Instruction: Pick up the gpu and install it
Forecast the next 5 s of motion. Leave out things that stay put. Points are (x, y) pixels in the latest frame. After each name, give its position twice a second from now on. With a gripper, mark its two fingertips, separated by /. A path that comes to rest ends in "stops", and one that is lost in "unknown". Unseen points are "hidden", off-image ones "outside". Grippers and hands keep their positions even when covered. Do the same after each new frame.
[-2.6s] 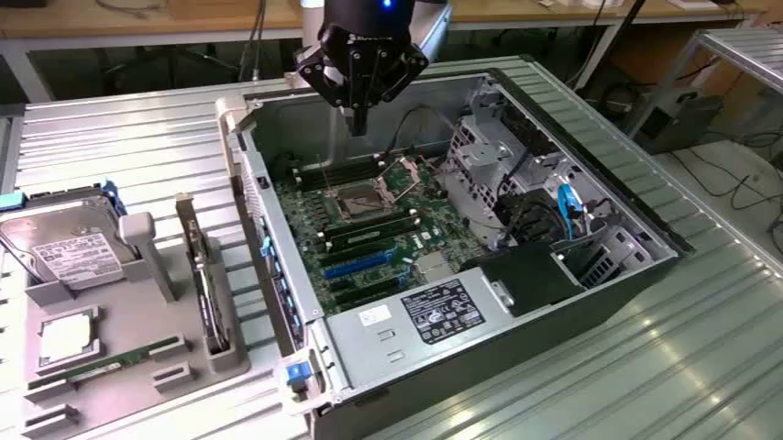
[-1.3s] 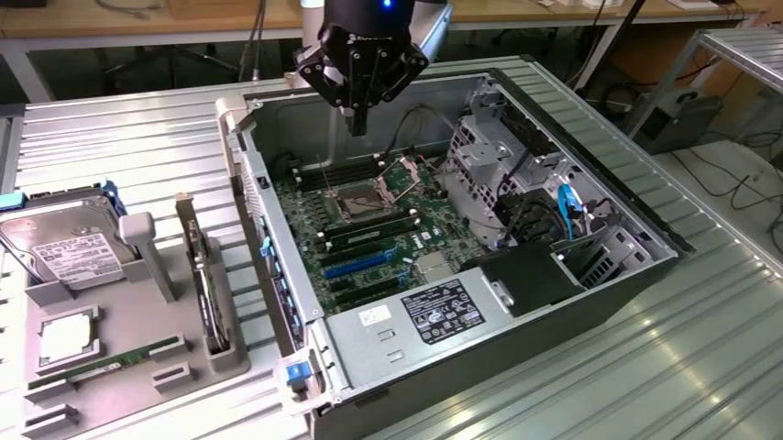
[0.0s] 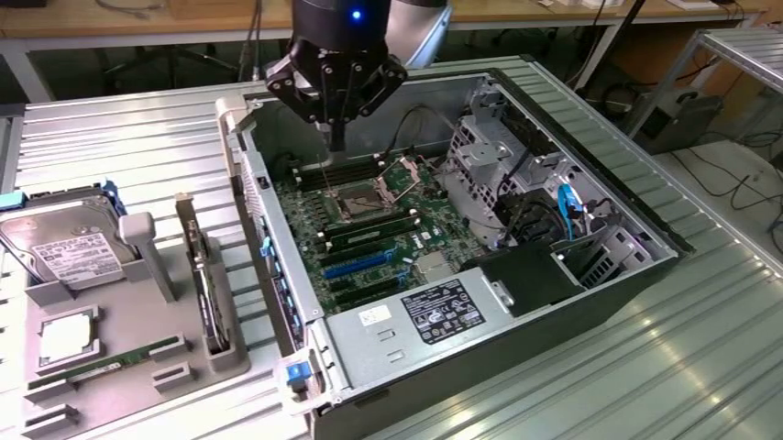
gripper: (405, 142)/(405, 142) (390, 148)/(390, 148) (370, 153)/(370, 153) (349, 159)/(349, 159) (330, 166)/(329, 166) (305, 179)/(305, 179) (281, 192)/(281, 192) (263, 204)/(262, 204) stops

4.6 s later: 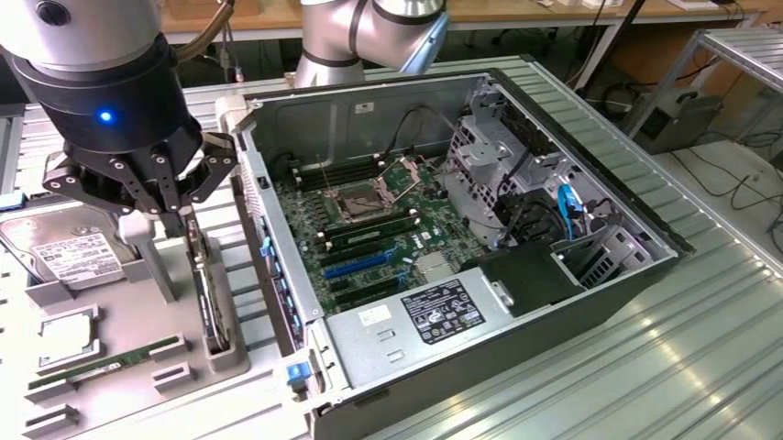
gripper: (263, 204)/(262, 204) (269, 204)/(256, 205) (276, 208)/(250, 210) (279, 217)/(253, 219) (280, 223)/(254, 226) (281, 233)/(256, 235) (282, 240)/(258, 242) (283, 248)/(259, 250) (284, 254)/(260, 256) stops

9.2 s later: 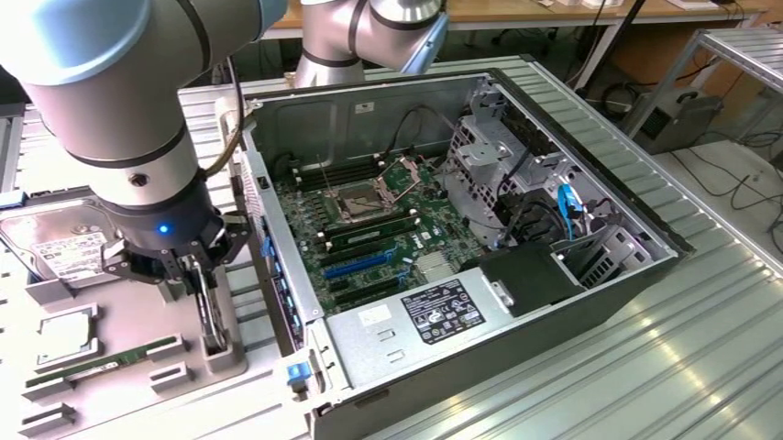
graphics card: (203, 282) (198, 273) (192, 263) (187, 254) (182, 245) (175, 229) (184, 203) (202, 183) (232, 174) (263, 164) (295, 161)
gripper: (278, 263)/(264, 265) (277, 254)/(263, 257) (275, 242)/(260, 244) (273, 226)/(257, 229) (271, 213)/(255, 216) (270, 199)/(253, 201) (278, 176)/(260, 178) (294, 157)/(276, 160) (322, 140)/(304, 142) (350, 135)/(332, 137) (373, 135)/(357, 137)

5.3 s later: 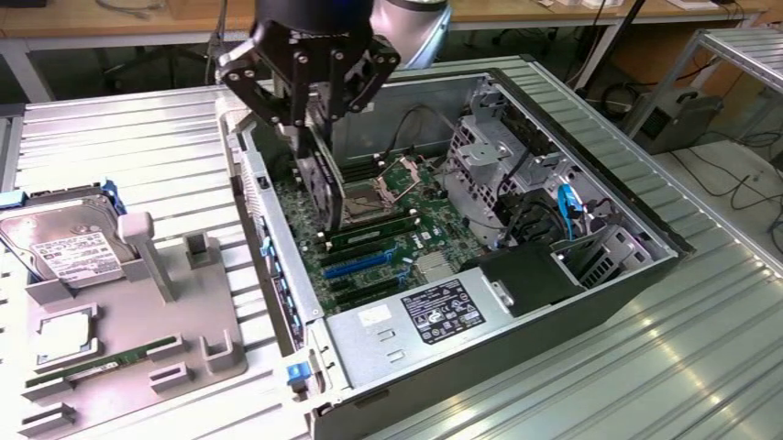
graphics card: (318, 160) (346, 156) (369, 152) (384, 149) (400, 146) (403, 145) (403, 145) (402, 145) (400, 144) stops
gripper: (387, 138)/(371, 140) (412, 144)/(396, 145) (435, 144)/(421, 146) (459, 144)/(446, 145) (471, 144)/(458, 146) stops

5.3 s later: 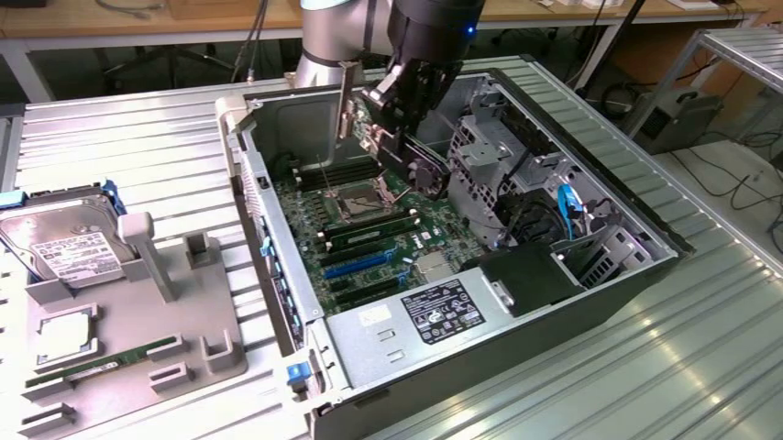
graphics card: (394, 145) (391, 146) (388, 148) (386, 150) (384, 152) (383, 155) (383, 158) (382, 161) (383, 165) (383, 171) (384, 177)
gripper: (467, 146)/(458, 150) (465, 147)/(458, 152) (464, 148)/(457, 154) (462, 150)/(457, 156) (461, 151)/(457, 158) (460, 153)/(457, 160) (458, 155)/(457, 163) (457, 157)/(457, 165) (456, 159)/(457, 167) (455, 162)/(457, 171) (455, 170)/(458, 179)

